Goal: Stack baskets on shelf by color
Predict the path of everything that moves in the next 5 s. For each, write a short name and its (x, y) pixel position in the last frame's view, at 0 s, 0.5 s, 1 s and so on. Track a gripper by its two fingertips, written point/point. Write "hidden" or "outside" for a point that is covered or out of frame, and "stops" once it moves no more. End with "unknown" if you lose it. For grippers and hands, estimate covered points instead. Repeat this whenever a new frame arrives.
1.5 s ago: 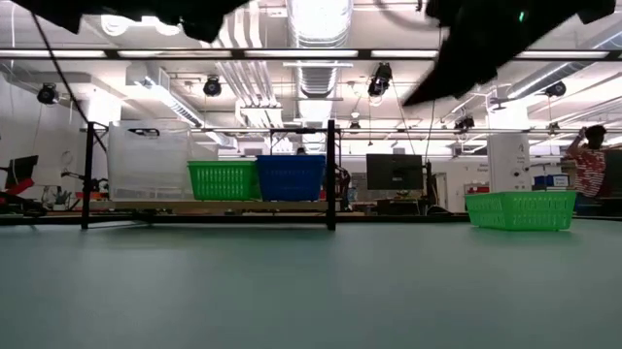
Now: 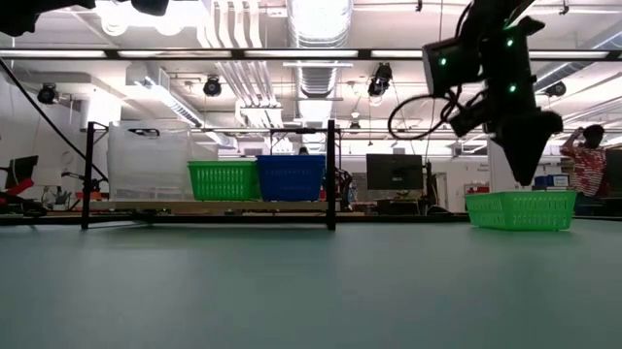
green plastic basket: (520, 210) (524, 210) (498, 175) (407, 93) (301, 51) (251, 80) (244, 117) (238, 145) (224, 176) stops
robot's right gripper: (522, 184)/(518, 181) (532, 208)/(529, 205) (494, 177)/(494, 177) (410, 74)/(410, 74) (293, 5)/(293, 5) (236, 66)/(236, 66) (233, 103)/(234, 103) (235, 108)/(238, 108) (228, 99)/(234, 100) (278, 110)/(278, 110) (295, 82)/(295, 82)

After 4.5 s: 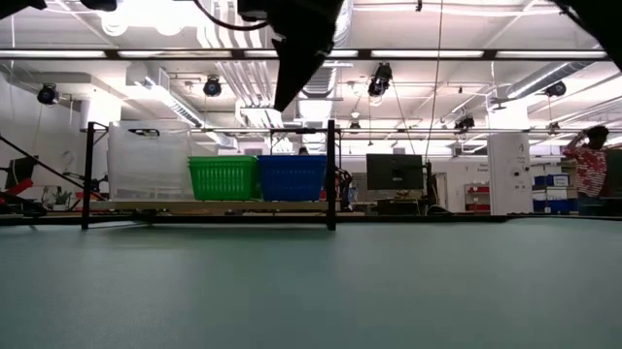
robot's left gripper: outside outside (110, 22)/(94, 16) (109, 40)/(94, 35) (114, 30)/(101, 26) (116, 37)/(103, 33) stops
robot's right gripper: (278, 110)/(278, 110) (295, 82)/(295, 82) (414, 63)/(414, 63) (470, 69)/(470, 69) (492, 45)/(492, 45) (499, 46)/(499, 46) (497, 55)/(497, 55) stops

